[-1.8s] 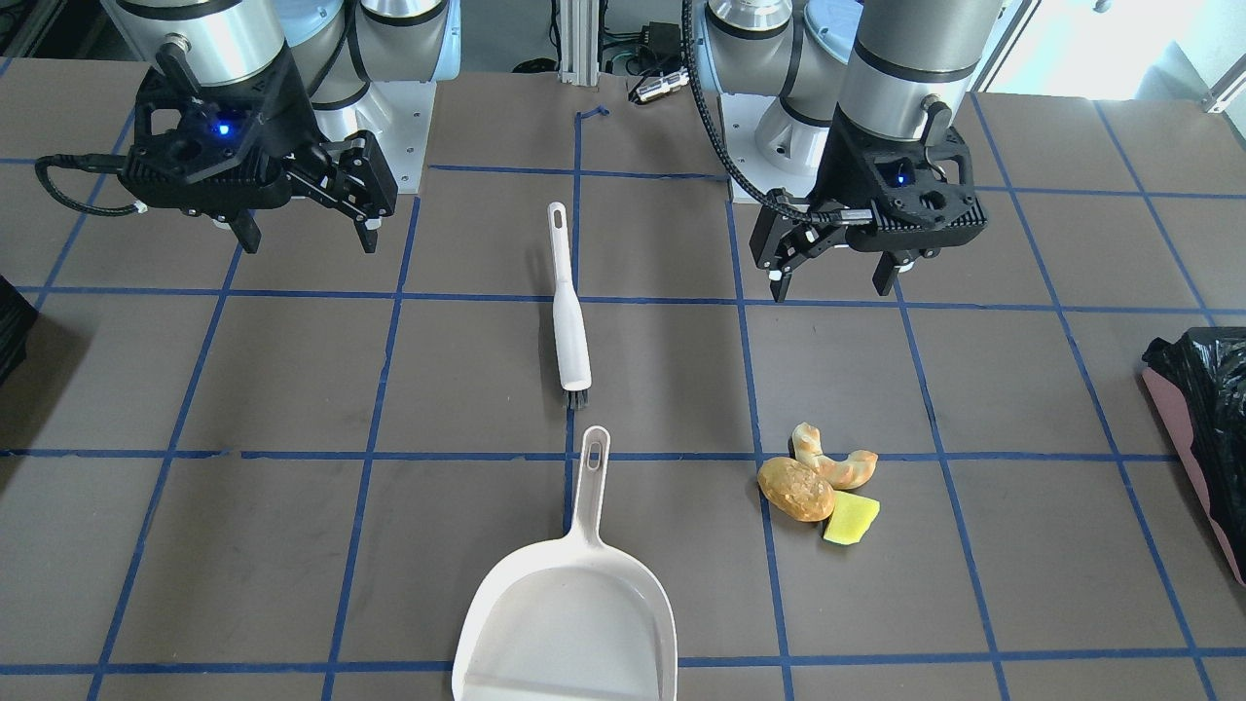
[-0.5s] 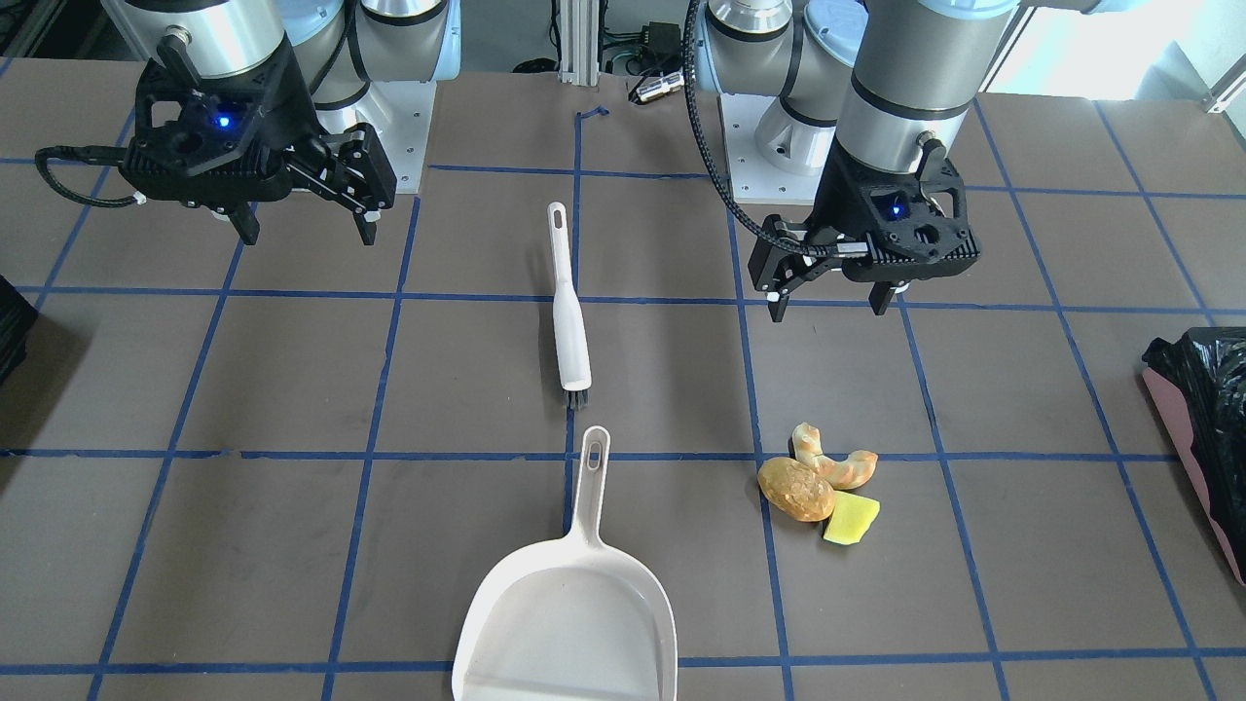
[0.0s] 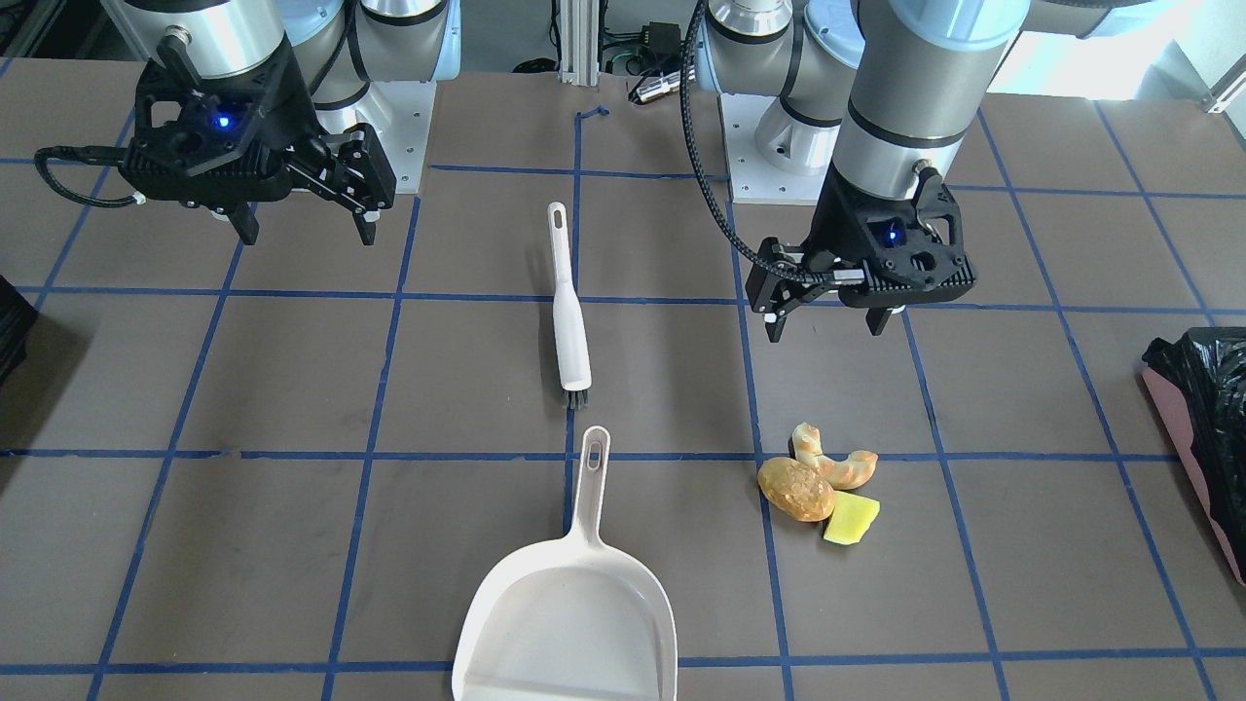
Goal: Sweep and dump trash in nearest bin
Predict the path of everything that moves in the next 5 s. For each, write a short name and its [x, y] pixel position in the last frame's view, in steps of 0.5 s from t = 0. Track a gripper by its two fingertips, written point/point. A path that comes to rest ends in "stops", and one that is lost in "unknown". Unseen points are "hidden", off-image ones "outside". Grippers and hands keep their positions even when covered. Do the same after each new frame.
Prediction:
white hand brush: [568, 308] [568, 308] [568, 308] [568, 308] [568, 308] [568, 308] [568, 308] [568, 309] [562, 317] [556, 324] [550, 332]
white dustpan: [568, 594] [568, 594] [568, 594] [568, 594] [568, 594] [568, 594] [565, 594] [572, 596] [640, 609] [707, 623] [776, 620]
robot's left gripper: [867, 333]/[775, 339] [836, 381]/[744, 387] [770, 439]/[681, 445] [698, 482]/[613, 480] [642, 508]/[563, 502] [621, 497]/[552, 490] [609, 487]/[556, 480] [597, 486]/[570, 481] [638, 503]/[610, 496] [741, 527]/[713, 518] [835, 531]/[806, 518]
robot's right gripper: [363, 237]/[253, 235] [363, 238]/[254, 235] [372, 231]/[266, 230] [435, 220]/[345, 222] [529, 223]/[456, 226] [566, 233]/[501, 236] [578, 237]/[519, 239] [579, 235]/[523, 237] [571, 237]/[536, 239] [565, 241]/[547, 241] [571, 256]/[552, 252]

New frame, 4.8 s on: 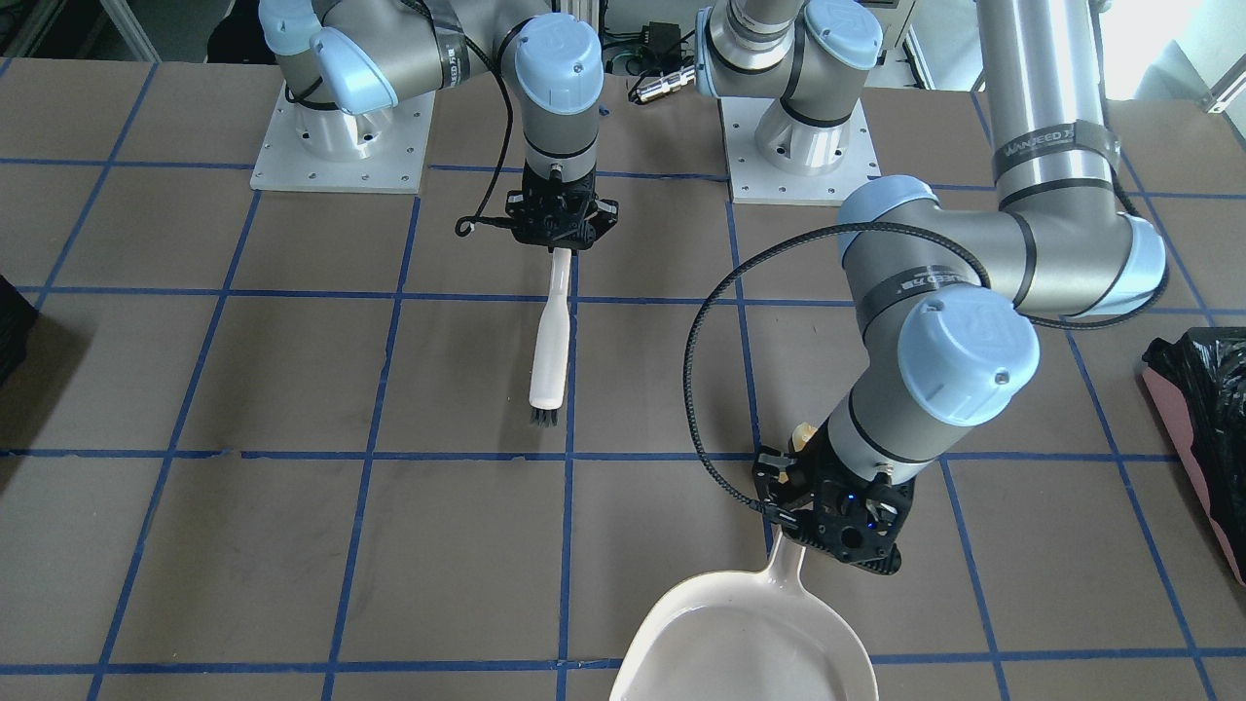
white hand brush: [553, 329] [547, 337] [540, 345] [571, 355] [633, 368] [695, 381] [725, 394] [747, 407] [776, 432] [843, 440] [903, 436]
white dustpan: [748, 631] [819, 605] [890, 579] [935, 546] [959, 507] [982, 468] [986, 467] [985, 476] [974, 480] [964, 484] [958, 487]
round brown bread roll: hidden hidden [794, 489] [794, 489] [794, 489] [794, 489] [794, 489] [794, 489] [816, 500] [899, 524] [967, 539]
curved pastry piece: [833, 460] [833, 460] [833, 460] [833, 460] [833, 460] [833, 460] [833, 460] [833, 460] [833, 460] [895, 456] [949, 454]
yellow sponge piece: hidden hidden hidden hidden hidden [851, 518] [851, 518] [851, 518] [868, 530] [930, 518] [980, 503]
robot's left gripper: [797, 529]/[768, 518] [919, 528]/[889, 512] [1027, 498]/[1001, 475] [1060, 477]/[1043, 450] [1096, 468]/[1084, 440] [1112, 462]/[1105, 435] [1120, 469]/[1115, 443] [1110, 475]/[1103, 449] [1096, 476]/[1089, 450] [1081, 479]/[1074, 453] [1081, 482]/[1073, 456]
robot's right gripper: [569, 250]/[551, 249] [572, 261]/[554, 254] [588, 273]/[570, 264] [620, 282]/[603, 272] [689, 311]/[673, 301] [744, 317]/[728, 307] [770, 323]/[754, 314] [788, 338]/[771, 329] [808, 356]/[790, 349] [839, 370]/[820, 368] [879, 344]/[860, 347]

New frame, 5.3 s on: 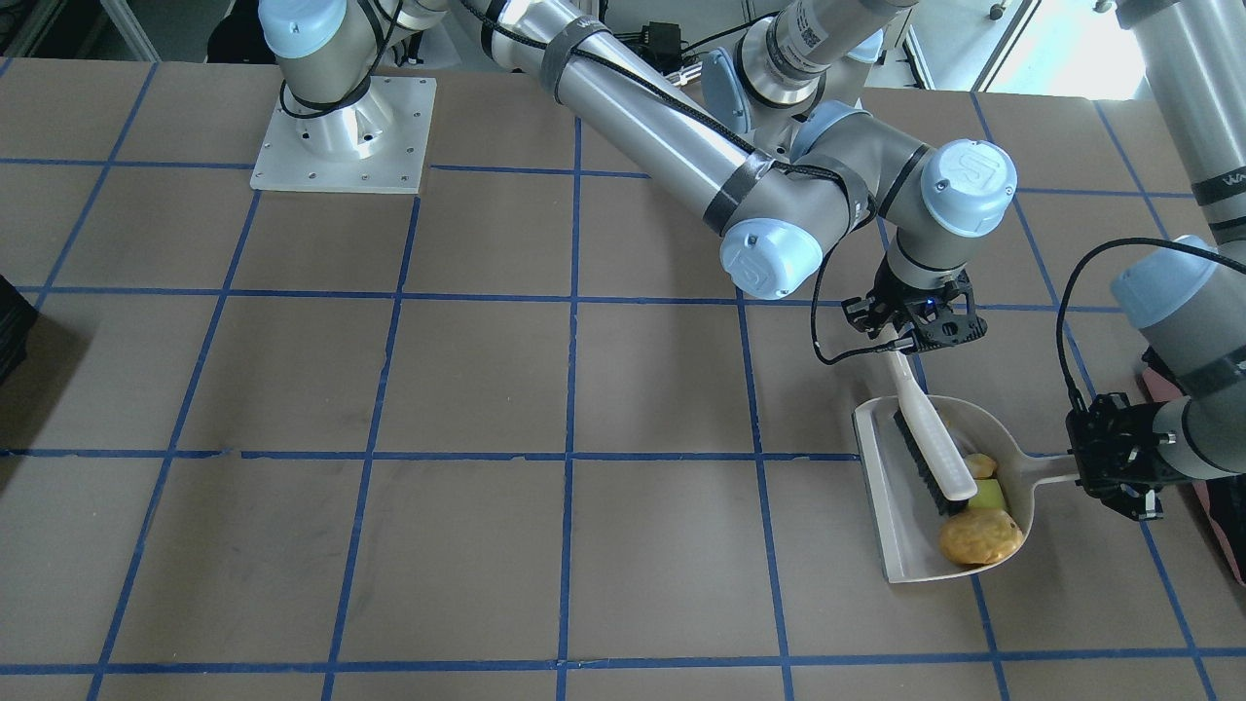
white hand brush: [925, 425] [859, 412] [773, 385] [673, 349] [588, 320] [576, 327] [565, 333] [568, 340] [572, 337] stops
white dustpan: [958, 487] [952, 492] [1010, 468] [1106, 425] [1186, 389] hidden hidden hidden hidden hidden hidden
round brown bread roll: [979, 535] [972, 541] [1035, 517] [1139, 474] [1227, 438] hidden hidden hidden hidden hidden hidden
curved pastry piece: [960, 454] [941, 458] [997, 434] [1098, 394] [1182, 360] hidden hidden hidden hidden hidden hidden
yellow sponge piece: [987, 497] [967, 501] [1024, 477] [1127, 436] [1213, 401] hidden hidden hidden hidden hidden hidden
robot's left gripper: [1080, 484]/[1073, 459] [1068, 491]/[1060, 465] [1123, 480]/[1115, 455] [1230, 437]/[1220, 411] outside outside outside outside outside outside outside
robot's right gripper: [884, 326]/[865, 330] [825, 309]/[805, 310] [718, 304]/[698, 301] [639, 263]/[620, 261] [607, 242]/[589, 239] [592, 250]/[575, 247] [591, 255]/[573, 251] [593, 262]/[575, 258] [603, 266]/[565, 258] [594, 282]/[539, 273] [547, 300]/[470, 292]

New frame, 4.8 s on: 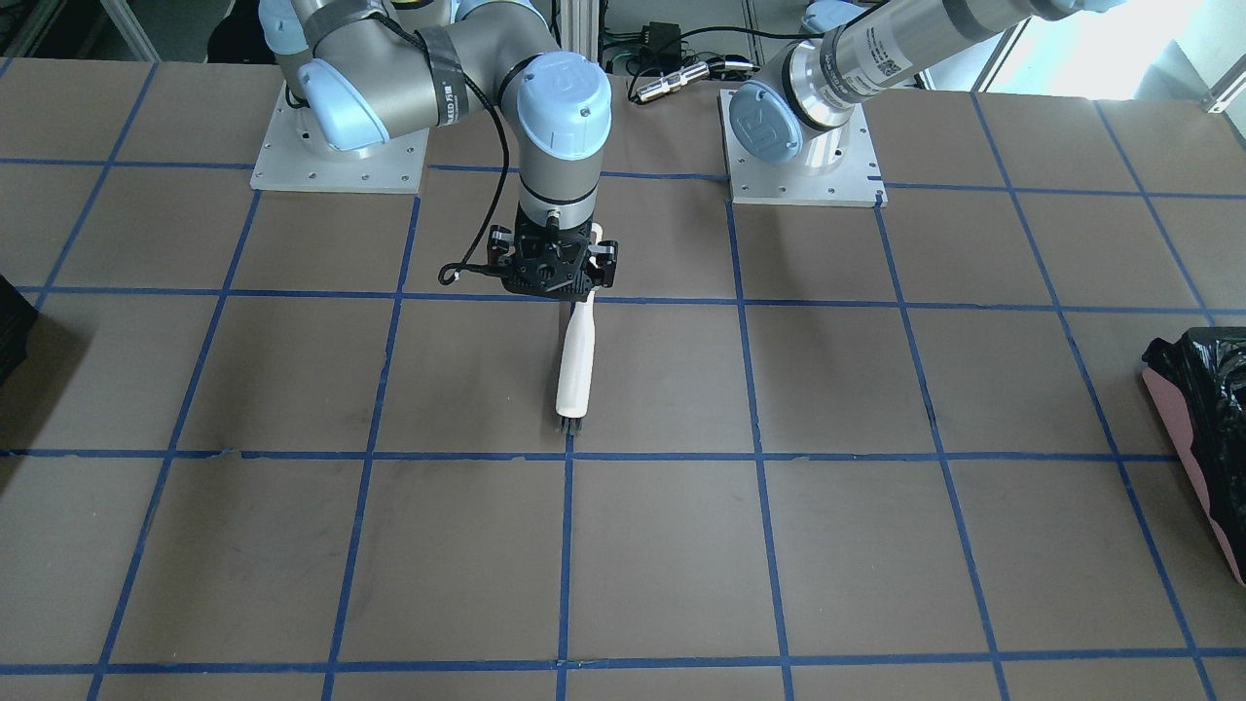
white dustpan: hidden hidden hidden hidden [1149, 545] [990, 558] [830, 567] [688, 571] [610, 580] [576, 593] [565, 589]
robot's left gripper: outside outside outside outside outside/[1232, 408] [1056, 430]/[1020, 417] [844, 415]/[812, 405] [702, 420]/[672, 410] [624, 470]/[595, 465] [591, 478]/[563, 477] [577, 473]/[550, 472]
robot's right gripper: [568, 303]/[503, 294] [504, 295]/[413, 287] [396, 287]/[292, 278] [360, 231]/[253, 222] stops

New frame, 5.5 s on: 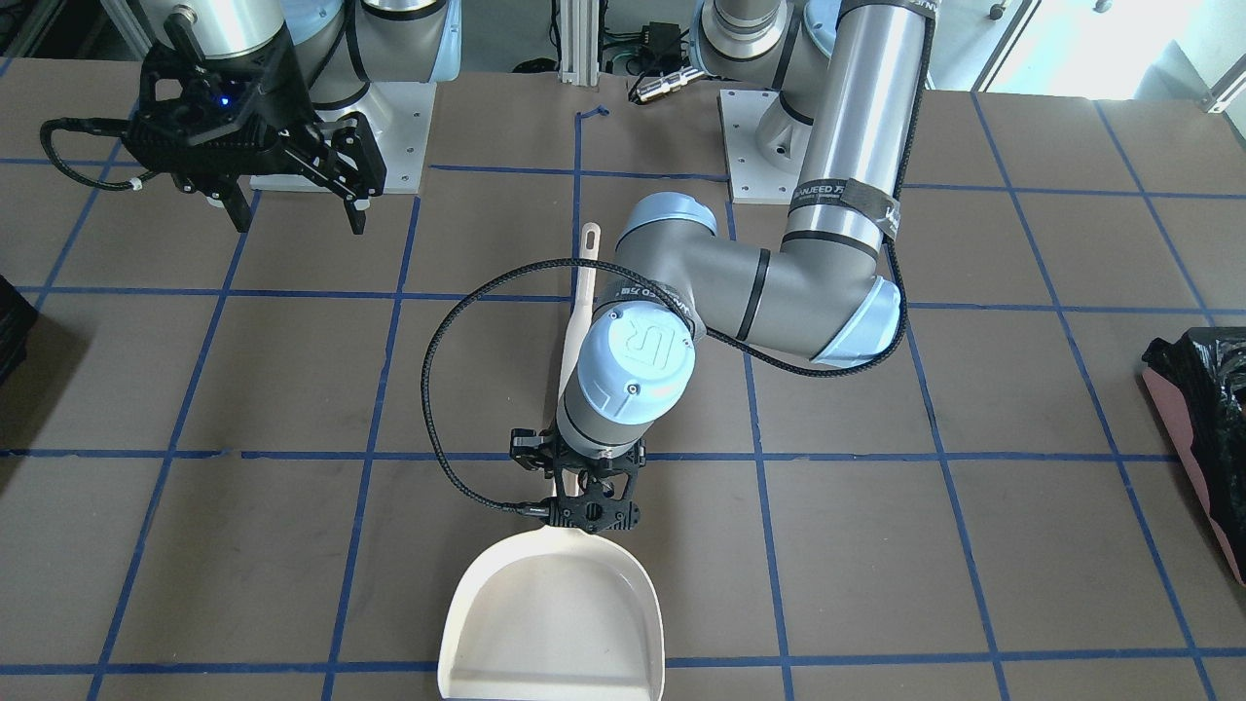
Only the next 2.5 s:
robot's left gripper: [575, 472]/[547, 470] [589, 474]/[543, 470] [612, 464]/[531, 458] [729, 455]/[644, 461] [841, 392]/[755, 402] [863, 297]/[774, 310]

